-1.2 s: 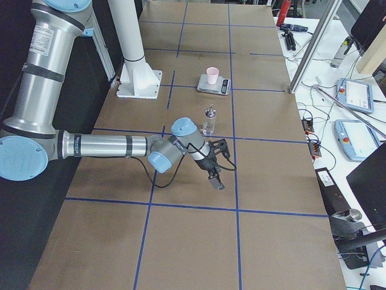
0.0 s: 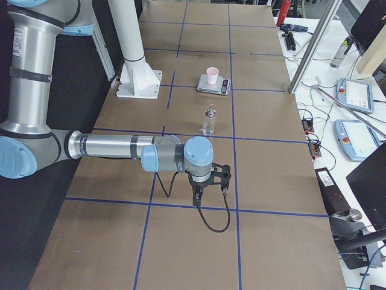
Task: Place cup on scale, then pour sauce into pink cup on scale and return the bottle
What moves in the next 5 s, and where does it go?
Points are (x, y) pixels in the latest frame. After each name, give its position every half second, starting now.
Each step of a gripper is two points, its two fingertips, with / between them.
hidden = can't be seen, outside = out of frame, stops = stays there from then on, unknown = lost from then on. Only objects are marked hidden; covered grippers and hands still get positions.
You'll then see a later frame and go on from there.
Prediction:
robot's left gripper: outside outside outside outside stops
robot's right gripper: (201, 180)/(198, 201) (205, 185)/(202, 207) (206, 191)/(202, 212) (208, 189)/(205, 210) (209, 188)/(206, 209) stops

